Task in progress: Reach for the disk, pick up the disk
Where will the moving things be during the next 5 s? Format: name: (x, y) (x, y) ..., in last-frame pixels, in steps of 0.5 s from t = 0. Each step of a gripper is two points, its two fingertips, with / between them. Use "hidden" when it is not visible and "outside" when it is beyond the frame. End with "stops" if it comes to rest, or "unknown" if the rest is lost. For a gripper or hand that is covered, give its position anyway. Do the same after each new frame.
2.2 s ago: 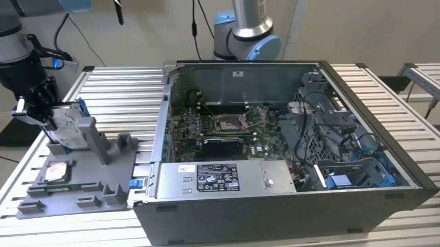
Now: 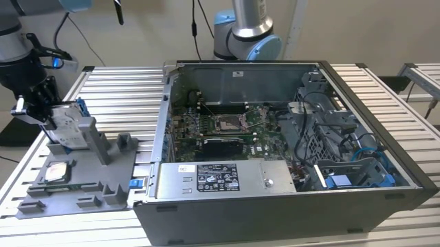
hard disk in blue caddy: (69, 126) (69, 125) (68, 124) (67, 122) (66, 121) (64, 119) (63, 117) (62, 115) (61, 113) (60, 111) (59, 109)
black robot gripper: (52, 129)/(55, 122) (51, 128)/(54, 121) (50, 127)/(53, 120) (48, 125)/(52, 118) (47, 123)/(51, 117) (46, 122)/(49, 115) (44, 120)/(48, 113) (43, 118)/(47, 111) (41, 116)/(45, 109) (40, 113)/(44, 106) (38, 111)/(42, 104)

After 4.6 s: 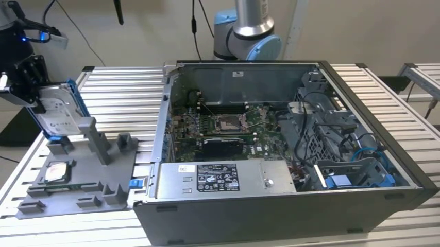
hard disk in blue caddy: (60, 110) (59, 108) (57, 106) (56, 104) (55, 101) (53, 99) (52, 97) (51, 94) (50, 92) (49, 89) (48, 87)
black robot gripper: (39, 113)/(43, 106) (38, 110)/(42, 104) (37, 108)/(41, 101) (35, 106)/(39, 99) (33, 103)/(38, 97) (32, 101)/(36, 95) (30, 99)/(34, 93) (29, 96)/(33, 90) (27, 94)/(31, 87) (26, 91)/(30, 85) (24, 89)/(28, 83)

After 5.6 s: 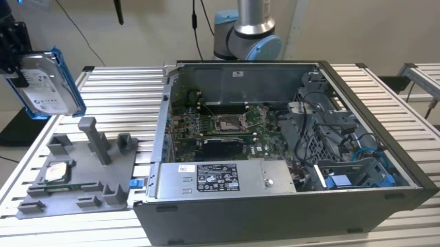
hard disk in blue caddy: (46, 84) (44, 81) (43, 78) (41, 76) (40, 73) (38, 70) (36, 66) (34, 62) (32, 57) (30, 53) (28, 49)
black robot gripper: (22, 86)/(26, 80) (20, 84)/(24, 78) (18, 81)/(23, 75) (16, 78)/(21, 72) (14, 75)/(19, 69) (12, 73)/(17, 66) (10, 69)/(14, 62) (7, 64)/(12, 58) (4, 60)/(9, 54) (2, 55)/(7, 50) outside

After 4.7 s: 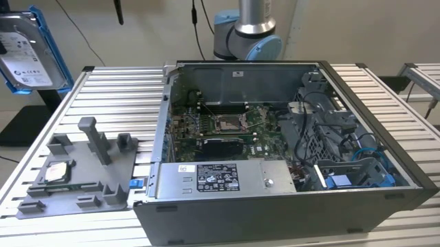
hard disk in blue caddy: (29, 51) (27, 47) (24, 43) (22, 39) (20, 35) (17, 30) (14, 24) (11, 17) (8, 11) (6, 5) (4, 2)

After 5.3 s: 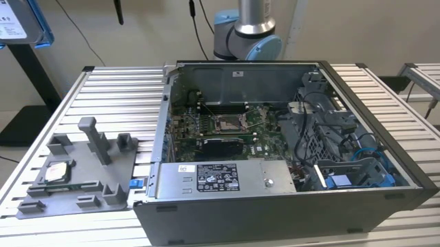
hard disk in blue caddy: (3, 1) (10, 1) (17, 1) (23, 1) (37, 1) (51, 1) (66, 1) (81, 1) (95, 1) (109, 1) (123, 1)

